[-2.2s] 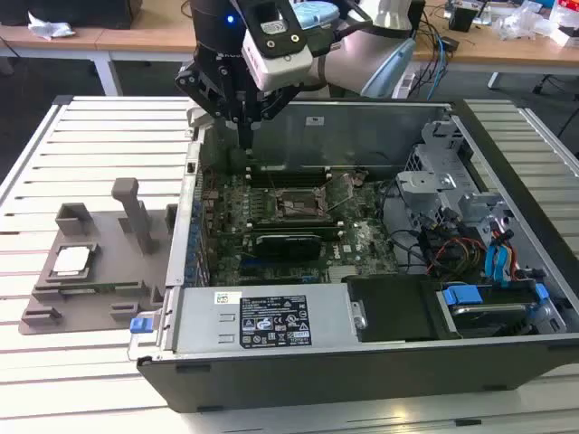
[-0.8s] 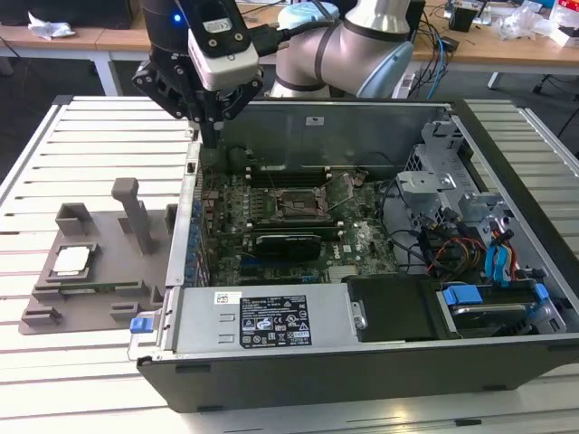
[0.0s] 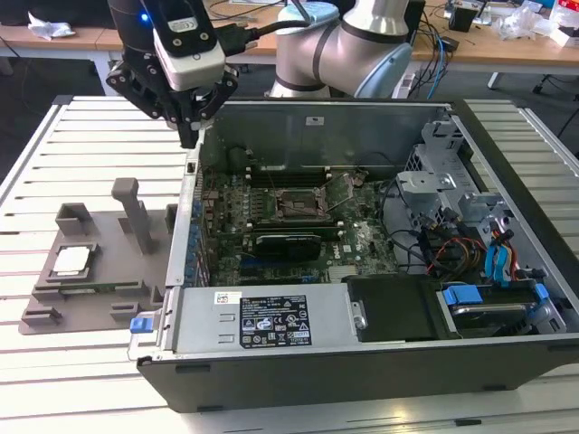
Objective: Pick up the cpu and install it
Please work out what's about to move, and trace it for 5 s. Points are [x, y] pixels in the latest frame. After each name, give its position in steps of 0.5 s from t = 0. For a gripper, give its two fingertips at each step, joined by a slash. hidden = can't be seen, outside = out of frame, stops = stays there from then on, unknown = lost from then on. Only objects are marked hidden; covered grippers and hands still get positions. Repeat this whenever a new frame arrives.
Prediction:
gripper: [192, 146]/[192, 146] [184, 146]/[184, 146] [177, 146]/[177, 146] [165, 146]/[165, 146] [155, 146]/[154, 146] [146, 146]/[145, 146] [134, 146]/[134, 146] [128, 146]/[128, 146] [121, 147]/[121, 147] [112, 147]/[111, 147] [103, 147]/[102, 147]

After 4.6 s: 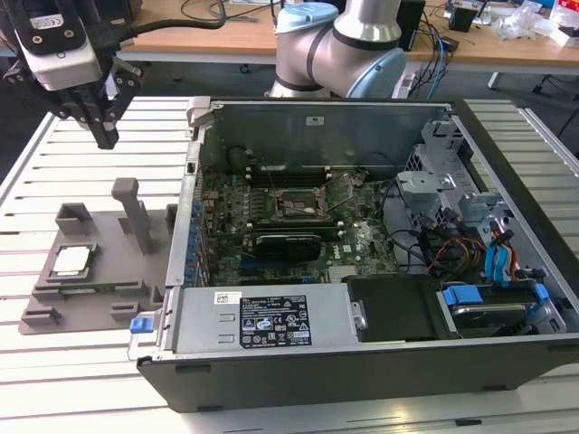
gripper: [110, 147]/[110, 147] [101, 147]/[100, 147] [90, 147]/[90, 147] [81, 147]/[80, 147] [70, 147]/[70, 147] [59, 147]/[58, 147] [51, 148]/[51, 148] [40, 148]/[40, 148] [31, 148]/[31, 148] [25, 148]/[25, 148] [17, 149]/[17, 149]

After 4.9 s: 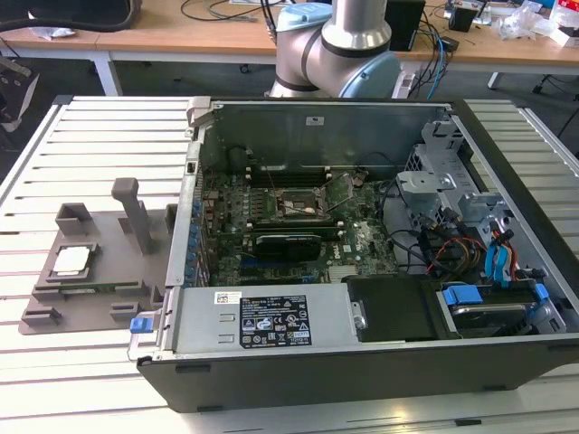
gripper: [18, 149]/[18, 149] [8, 149]/[8, 149] [7, 149]/[6, 149] [7, 149]/[6, 149] [6, 149]/[5, 149] [22, 148]/outside [24, 150]/outside [26, 154]/outside [28, 157]/outside [29, 159]/outside [31, 161]/outside

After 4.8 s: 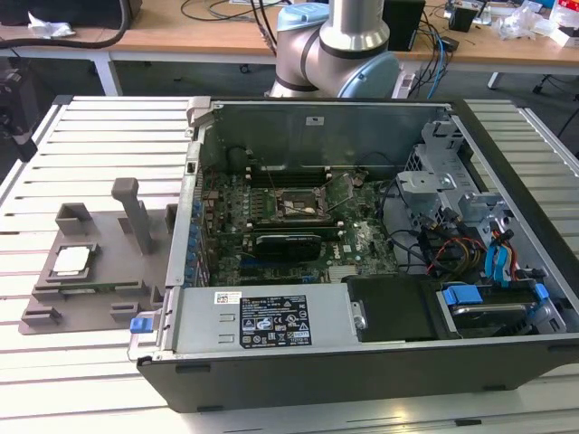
gripper: [30, 160]/outside [32, 163]/outside [34, 166]/outside [36, 169]/outside [38, 172]/outside [40, 174]/[2, 174] [41, 177]/[4, 176] [42, 179]/[5, 178] [44, 182]/[7, 181] [46, 184]/[9, 183] [47, 186]/[10, 185]

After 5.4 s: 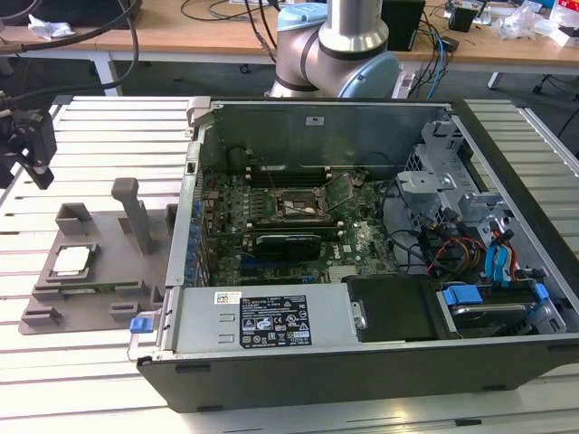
gripper: [48, 187]/[11, 186] [50, 191]/[14, 190] [52, 194]/[16, 193] [54, 196]/[18, 196] [55, 199]/[20, 198] [57, 201]/[22, 201] [58, 204]/[24, 203] [59, 205]/[24, 204] [60, 207]/[26, 206] [61, 209]/[27, 208] [63, 212]/[29, 211]

